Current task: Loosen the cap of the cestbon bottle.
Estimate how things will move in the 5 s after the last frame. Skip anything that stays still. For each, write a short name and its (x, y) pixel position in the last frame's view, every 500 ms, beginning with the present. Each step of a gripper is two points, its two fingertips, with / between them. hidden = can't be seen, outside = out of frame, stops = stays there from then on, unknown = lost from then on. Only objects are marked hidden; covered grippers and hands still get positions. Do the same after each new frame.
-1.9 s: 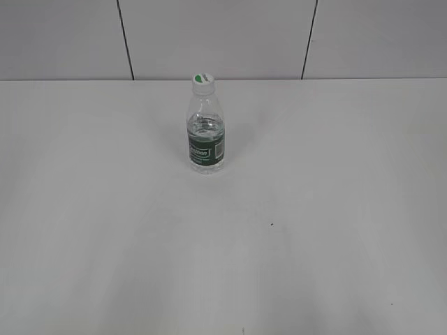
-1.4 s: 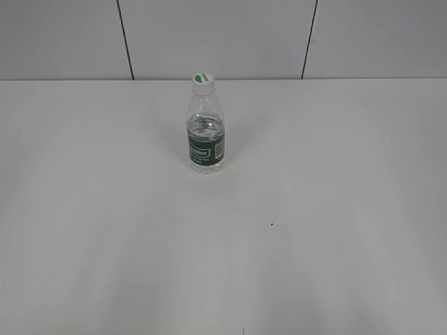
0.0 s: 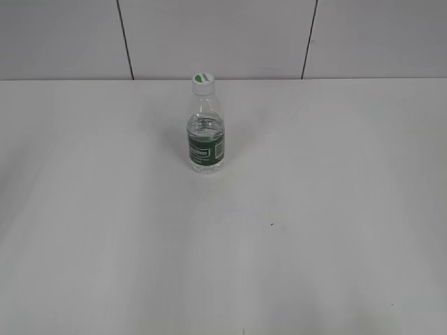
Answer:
robot's left gripper: outside (18, 30)/(35, 33) (114, 92)/(125, 98) (156, 107)/(161, 115) (153, 106)/(159, 114) (156, 117)/(170, 136) (175, 133)/(185, 156) (196, 134)/(203, 155) (223, 137)/(229, 159) (228, 137)/(234, 159) (228, 139)/(233, 156)

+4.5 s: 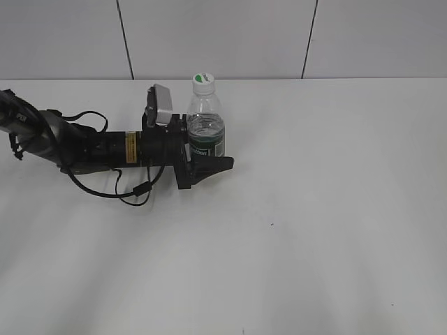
clear water bottle with green label: (206, 128) (207, 131) (209, 134) (227, 145) (236, 149) (240, 152) stops
robot's left gripper: (228, 137)/(234, 159) (228, 140)/(233, 156) (230, 142)/(234, 158) (250, 154)/(252, 172) (260, 160)/(263, 179) (262, 163)/(264, 182) stops
robot's right gripper: outside outside outside outside (440, 98)/outside (364, 58)/(401, 73) (251, 74)/(284, 81) (235, 99)/(268, 102) (226, 107)/(259, 110) (232, 113)/(255, 115) (233, 114)/(254, 114)

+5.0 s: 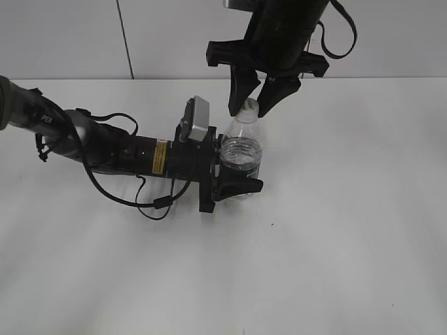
clear water bottle with green label: (242, 154) (242, 154) (239, 152) (236, 152) (235, 151) (234, 151) (233, 151) (233, 150) stops
robot's left gripper: (261, 164)/(263, 184) (261, 164)/(263, 184) (260, 164)/(261, 184) (256, 162)/(257, 182) (254, 163)/(255, 182) (254, 163)/(255, 182) (254, 164)/(254, 183) (253, 162)/(254, 181) stops
robot's right gripper: (233, 114)/(254, 114) (235, 116)/(251, 110) (233, 116)/(245, 108) (233, 118)/(237, 105) (236, 119)/(232, 103) (237, 120)/(231, 103) (233, 126)/(227, 101) (225, 99)/(241, 79) (224, 93)/(259, 91) (222, 104)/(257, 104) (223, 108)/(251, 108)

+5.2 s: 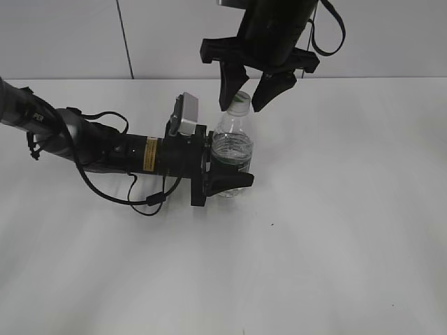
robot's right gripper: (224, 108)/(251, 109) (224, 108)/(251, 109) (225, 97)/(244, 98) (221, 97)/(248, 98) (220, 97)/(249, 97) (220, 100)/(248, 100) (221, 103)/(247, 104) (220, 103)/(245, 104) (221, 103)/(241, 104) (220, 105)/(238, 102) (221, 107)/(236, 100)

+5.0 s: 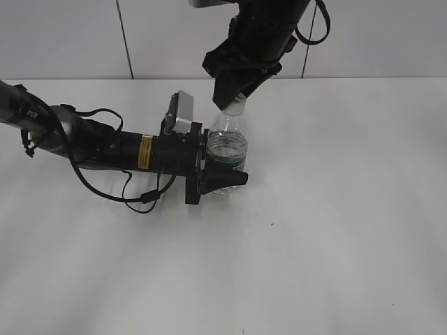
robot's right gripper: (222, 107)/(236, 100) (231, 107)/(240, 96) (234, 109)/(235, 94) (236, 110)/(227, 95) (238, 111)/(222, 97) (234, 112)/(218, 97) (231, 112)/(215, 95) (223, 115)/(206, 89) (212, 106)/(215, 85) (227, 78)/(254, 71) (213, 73)/(245, 76)

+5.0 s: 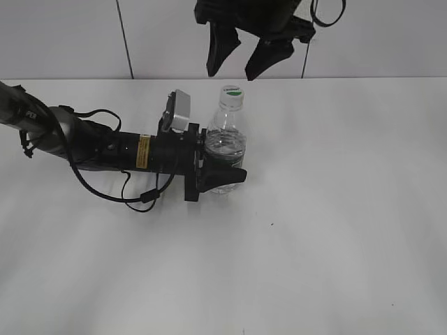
robot's right gripper: (213, 73)/(245, 76) (218, 89)/(250, 93) (217, 95)/(248, 99) (221, 96)/(241, 98) (220, 99)/(237, 96) (223, 103)/(230, 92) (226, 105)/(224, 90) (231, 104)/(219, 89) (232, 104)/(219, 89) (232, 103)/(219, 87) (228, 99)/(212, 84)

